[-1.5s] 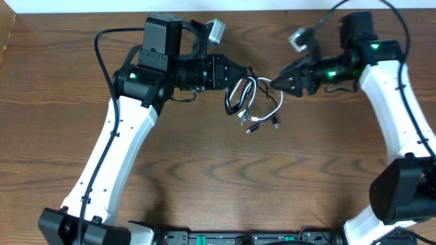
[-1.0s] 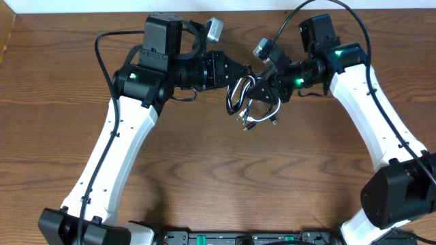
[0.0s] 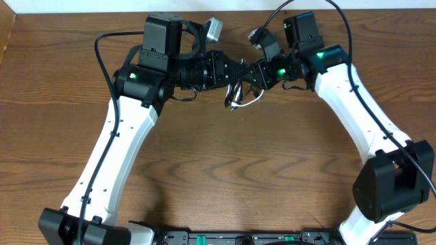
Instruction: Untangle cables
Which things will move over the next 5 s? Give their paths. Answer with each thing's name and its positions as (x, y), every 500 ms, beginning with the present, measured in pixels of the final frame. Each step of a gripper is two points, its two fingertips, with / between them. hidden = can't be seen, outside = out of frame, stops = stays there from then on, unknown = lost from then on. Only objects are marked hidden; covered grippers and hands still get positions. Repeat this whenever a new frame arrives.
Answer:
white cable: (243, 92) (245, 94) (247, 96) (249, 98) (281, 129) (280, 132) (279, 135) (278, 140) stops
black cable: (239, 88) (242, 93) (245, 97) (248, 101) (292, 133) stops
robot's left gripper: (247, 71)/(248, 71) (247, 71)/(248, 70) (243, 73)/(244, 73) (220, 90)/(224, 90) (235, 107)/(242, 107) (237, 110)/(245, 111) (238, 111)/(250, 113) (238, 112)/(253, 115) (239, 114)/(253, 117) (239, 112)/(253, 115) (240, 117)/(253, 121)
robot's right gripper: (241, 76)/(247, 73) (229, 73)/(239, 72) (244, 73)/(244, 73) (272, 84)/(272, 84) (272, 87)/(272, 87) (274, 88)/(274, 88) (281, 90)/(282, 90) (279, 90)/(286, 90) (275, 90)/(291, 90) (274, 90)/(292, 91) (275, 90)/(296, 91)

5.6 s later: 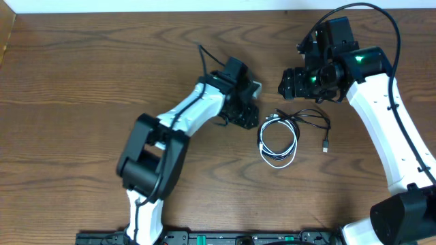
white cable: (278, 140) (279, 141) (275, 123) (269, 112) (267, 111) (266, 112) (265, 114) stops
black cable: (291, 131) (292, 132) (287, 119) (276, 107) (270, 105) (269, 105) stops
robot's left gripper: (247, 121)/(259, 126) (265, 128)/(272, 133) (261, 114)/(263, 115) (259, 92)/(260, 92) (255, 92)/(257, 92) (253, 93)/(255, 94) (253, 95)/(254, 95) stops
robot's right gripper: (280, 90)/(304, 90) (280, 89)/(305, 90) (297, 82)/(320, 87) (289, 83)/(321, 90) stops

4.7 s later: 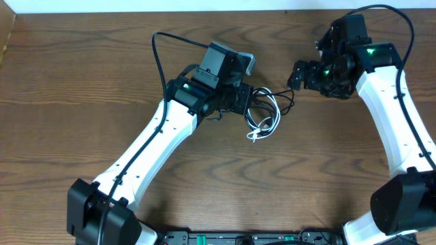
white cable: (264, 116) (264, 116) (264, 116) (264, 116) (264, 119) (261, 123) (259, 129) (259, 135) stops
black cable: (267, 108) (267, 108) (267, 108) (267, 108) (267, 111) (266, 116) (264, 122) (264, 127) stops
robot's left gripper: (252, 97)/(253, 98) (252, 97)/(253, 98) (252, 97)/(253, 97) (252, 97)/(253, 97) (252, 97)/(253, 98) (247, 105)/(248, 105) (248, 116)/(249, 116) (247, 122)/(248, 122) stops

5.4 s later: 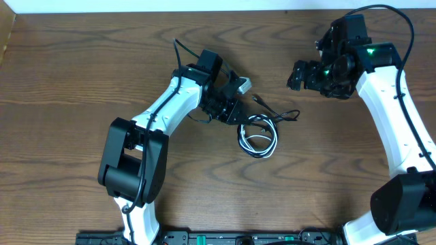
white cable: (258, 137) (258, 137) (258, 137) (258, 137) (257, 137) (253, 132) (245, 124) (242, 117) (248, 113) (257, 114) (266, 115)
black cable: (264, 128) (264, 128) (264, 128) (264, 128) (263, 128) (258, 123) (251, 115) (248, 108) (252, 106) (262, 108) (271, 110)
robot's left gripper: (247, 122)/(248, 122) (247, 122)/(248, 122) (247, 122)/(248, 122) (247, 122)/(248, 122) (247, 122)/(248, 122) (238, 124)/(239, 124) (236, 109)/(237, 109) (236, 89)/(237, 90) (236, 86)/(238, 86) (236, 86)/(237, 87) (200, 87)/(201, 87)
robot's right gripper: (289, 83)/(321, 90) (289, 83)/(321, 90) (289, 83)/(321, 90) (289, 83)/(321, 90) (289, 83)/(321, 90) (289, 83)/(321, 90) (284, 66)/(313, 73) (267, 73)/(281, 75) (252, 99)/(264, 99) (265, 116)/(270, 117) (297, 117)/(297, 117)

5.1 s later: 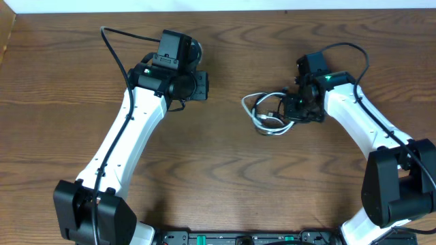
white cable: (268, 116) (256, 119) (259, 116) (269, 110) (272, 111) (273, 111) (269, 111) (257, 99) (249, 99) (249, 88) (244, 89)
black cable: (273, 111) (262, 113) (264, 108) (270, 105) (273, 106) (273, 106) (270, 108) (266, 97) (250, 100) (250, 92) (244, 96)
robot's left gripper: (201, 87)/(204, 87) (230, 99)/(242, 102) (253, 113)/(263, 117) (254, 119)/(262, 128) (260, 121)/(265, 131) (268, 124)/(271, 132) (263, 118)/(264, 119) (257, 87)/(258, 88) (258, 66)/(259, 67) (260, 57)/(261, 57) (257, 57)/(258, 57)
robot's right gripper: (290, 117)/(290, 117) (272, 108)/(272, 108) (267, 102)/(267, 102) (273, 97)/(273, 97) (273, 99)/(273, 99) (273, 100)/(273, 100) (278, 103)/(278, 103) (309, 112)/(309, 112) (279, 100)/(286, 101) (265, 83)/(272, 78) (236, 84)/(250, 89)

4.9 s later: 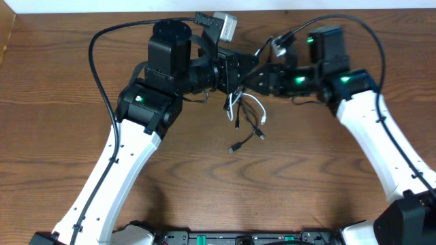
white cable: (244, 91) (244, 84) (244, 78) (246, 77) (241, 89) (241, 88) (240, 88) (240, 88) (242, 87) (244, 87) (246, 86)
black cable: (244, 97) (246, 91) (248, 86) (255, 87) (268, 106) (262, 107) (262, 107) (263, 107) (261, 107) (258, 108) (255, 109)
robot's left gripper: (258, 58)/(259, 58) (257, 56)/(258, 57) (258, 50)/(259, 50) (247, 42)/(248, 42) (190, 58)/(192, 58) (223, 86)/(230, 86) (229, 99)/(236, 96) (234, 104)/(241, 101) (238, 101)/(239, 101) (254, 75)/(255, 75) (256, 78)/(257, 78)
robot's right gripper: (242, 83)/(254, 85) (245, 75)/(258, 82) (236, 72)/(247, 77) (245, 93)/(253, 97) (283, 105)/(286, 106) (285, 93)/(298, 97) (293, 94)/(308, 99) (294, 94)/(310, 99) (294, 94)/(309, 99) (272, 86)/(283, 88) (261, 85)/(270, 90)

